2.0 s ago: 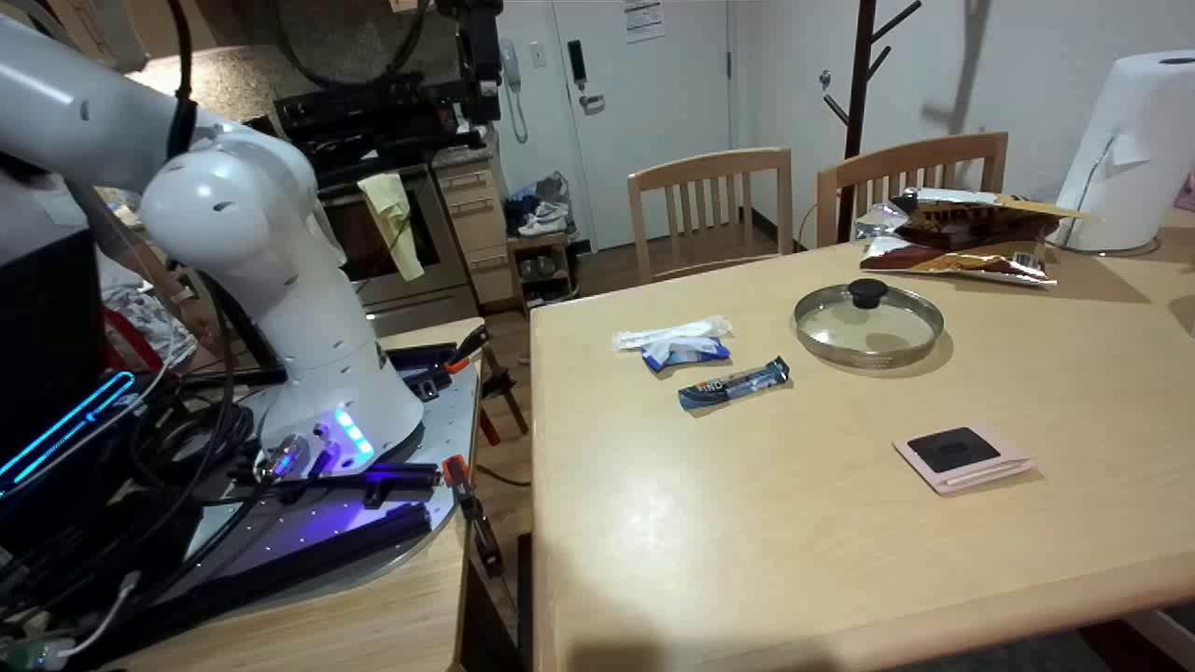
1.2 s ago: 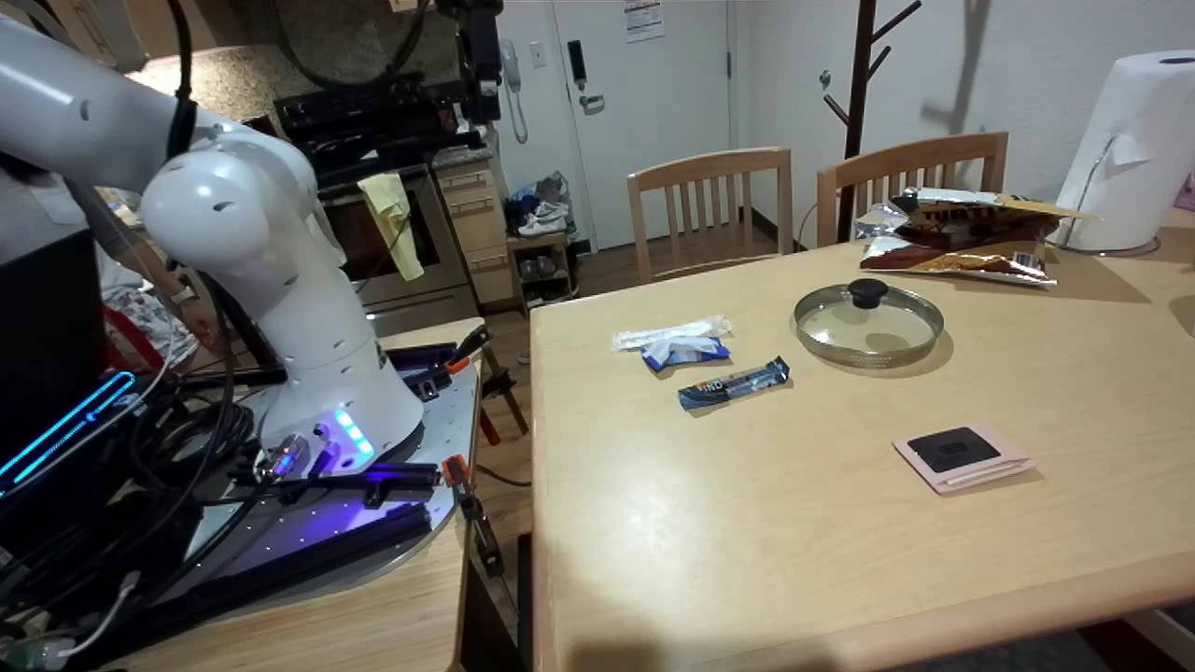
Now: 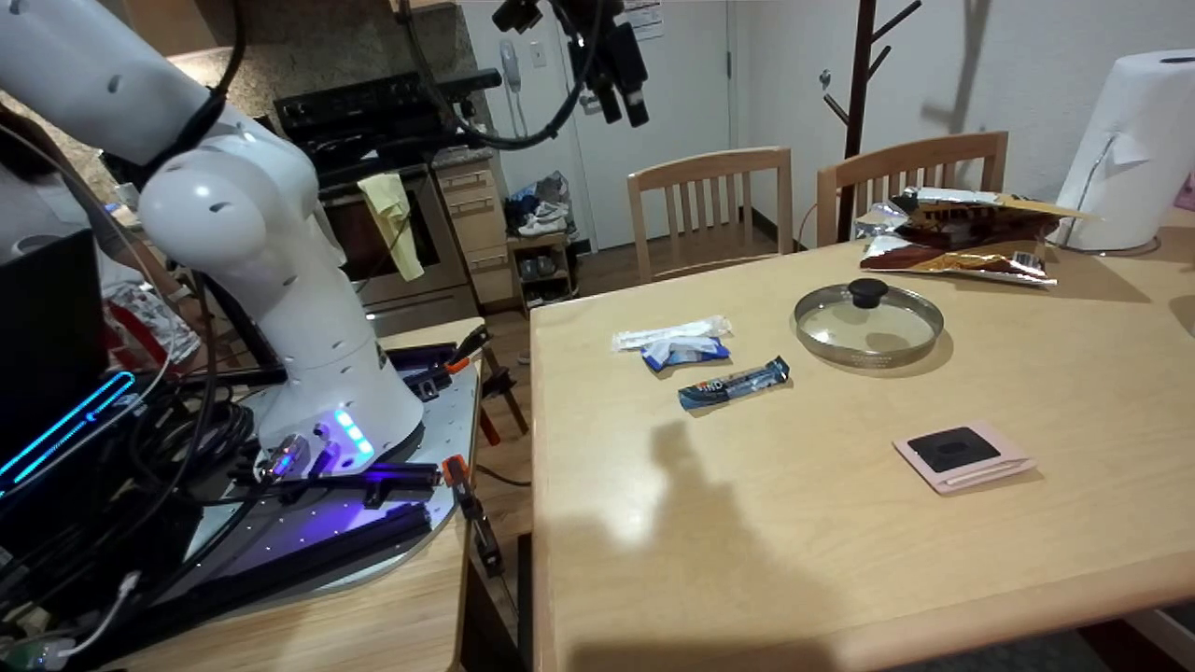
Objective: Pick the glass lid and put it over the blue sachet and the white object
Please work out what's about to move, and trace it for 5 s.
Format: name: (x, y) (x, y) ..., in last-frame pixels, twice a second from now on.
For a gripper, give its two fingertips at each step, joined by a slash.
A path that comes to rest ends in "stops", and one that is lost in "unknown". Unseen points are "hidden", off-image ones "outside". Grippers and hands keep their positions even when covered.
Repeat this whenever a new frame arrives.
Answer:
gripper: (640, 125)/(617, 122) (689, 103)/(661, 101) (707, 64)/(679, 64) (736, 48)/(703, 49) (737, 45)/(703, 44) (742, 43)/(706, 42) (774, 97)/(738, 89) (808, 163)/(774, 146) (839, 196)/(803, 173) stops

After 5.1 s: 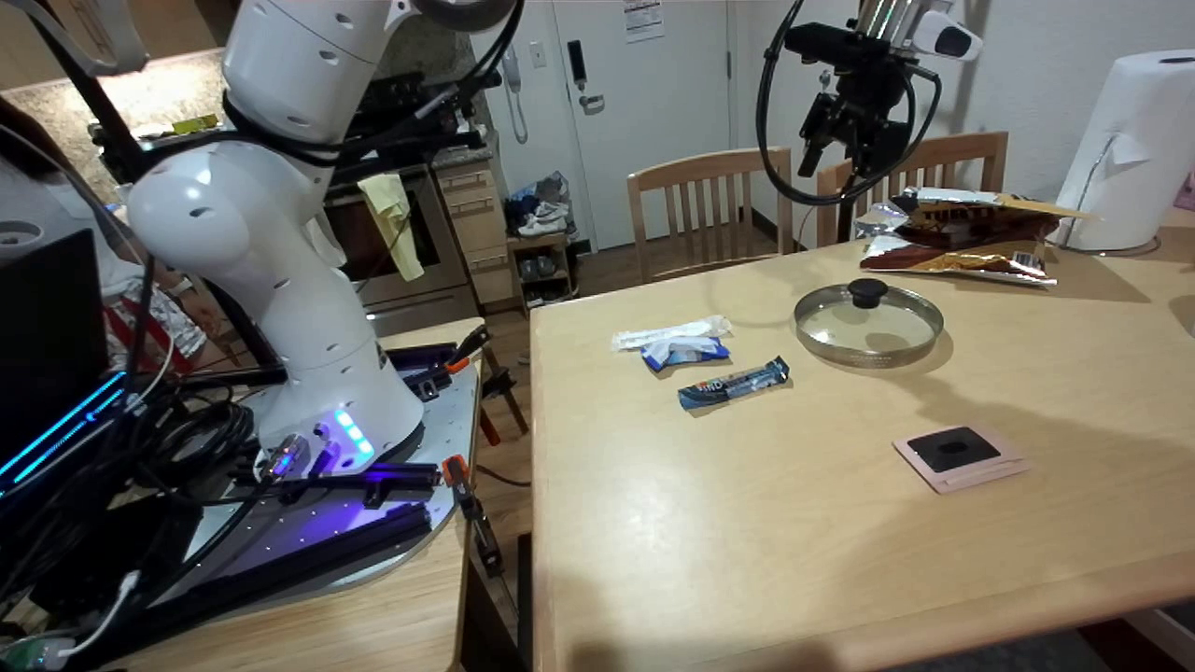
gripper: (844, 203)/(807, 179) (856, 235)/(820, 210) (851, 278)/(817, 251) (862, 282)/(827, 255) (858, 290)/(824, 263) (871, 289)/(846, 261) (866, 294)/(847, 266) (861, 300)/(840, 274) (866, 303)/(843, 279) (874, 295)/(847, 271) (877, 299)/(848, 275)

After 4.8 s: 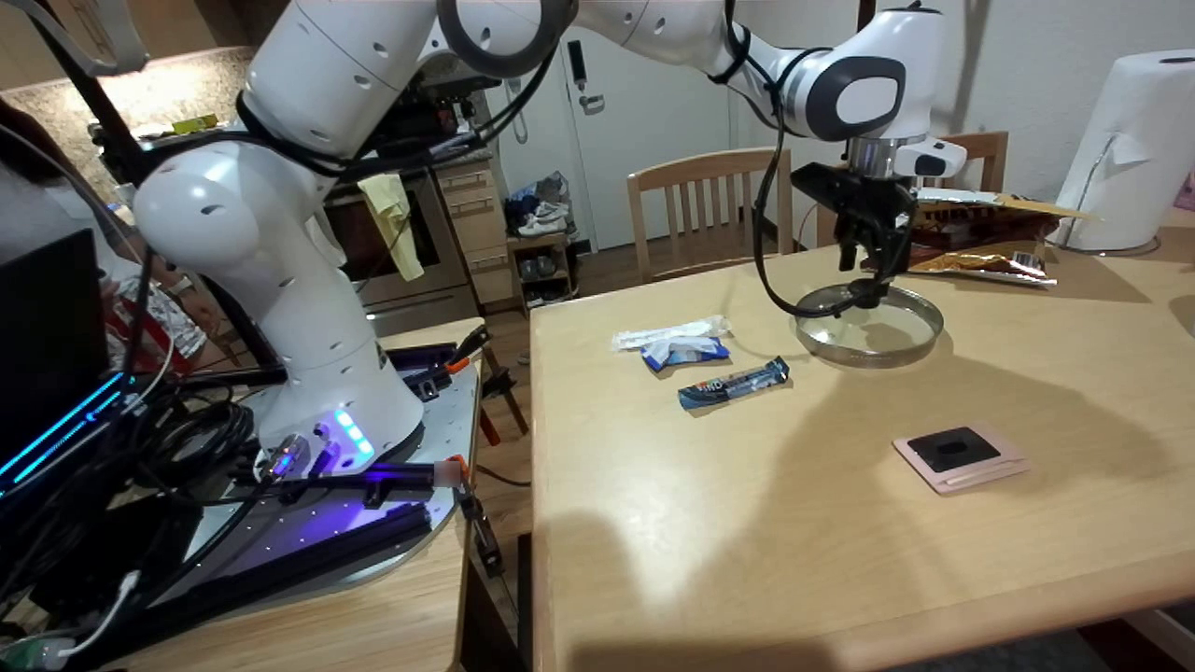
glass lid with black knob: (866, 323) (866, 323) (870, 322) (878, 320) (899, 286) (898, 270) (864, 286) (830, 294) (804, 289) (778, 285) (765, 278)
gripper: (877, 296)/(848, 272) (877, 301)/(851, 280) (877, 304)/(858, 288) (882, 304)/(864, 289) (904, 266)/(885, 251) (905, 239)/(889, 225) (862, 268)/(853, 253) (817, 261)/(816, 246) (784, 254)/(788, 238) (764, 264)/(775, 246) (739, 259)/(754, 241)

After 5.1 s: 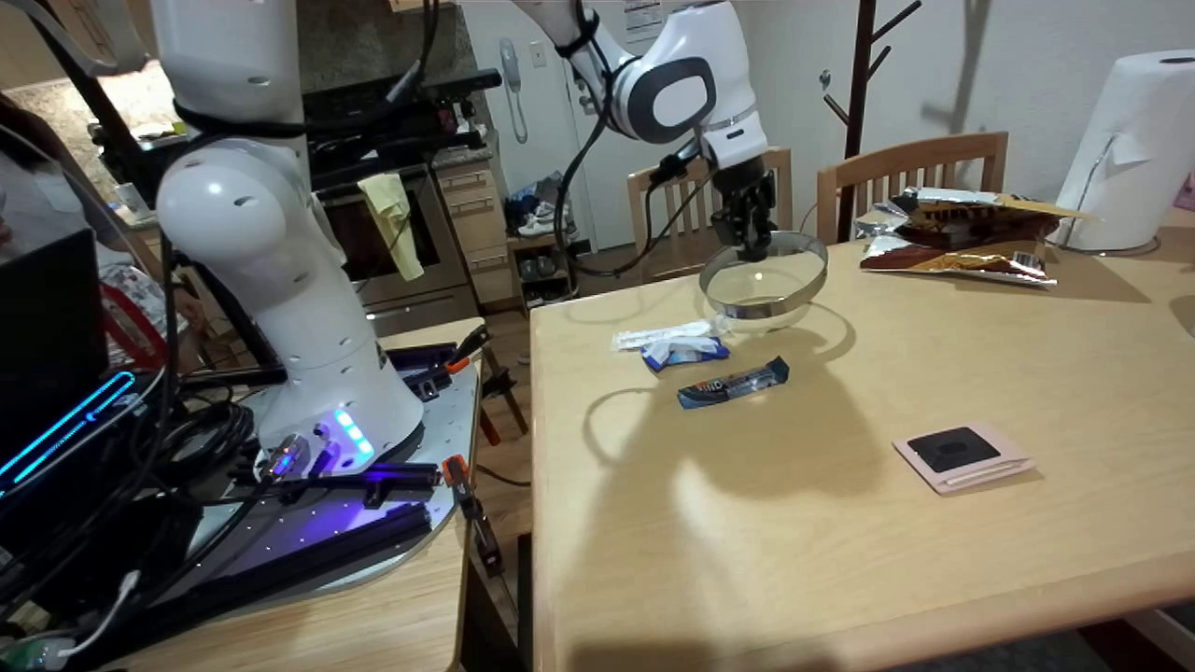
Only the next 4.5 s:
glass lid with black knob: (762, 276) (760, 282) (737, 286) (719, 293) (695, 308) (681, 322) (673, 328) (667, 332) stops
gripper: (746, 259)/(763, 240) (748, 263)/(764, 244) (730, 267)/(735, 251) (717, 268)/(720, 255) (692, 287)/(695, 274) (676, 302)/(681, 288) (662, 312)/(669, 297) (653, 315)/(664, 294) (655, 308)/(668, 282) (681, 276)/(693, 248)

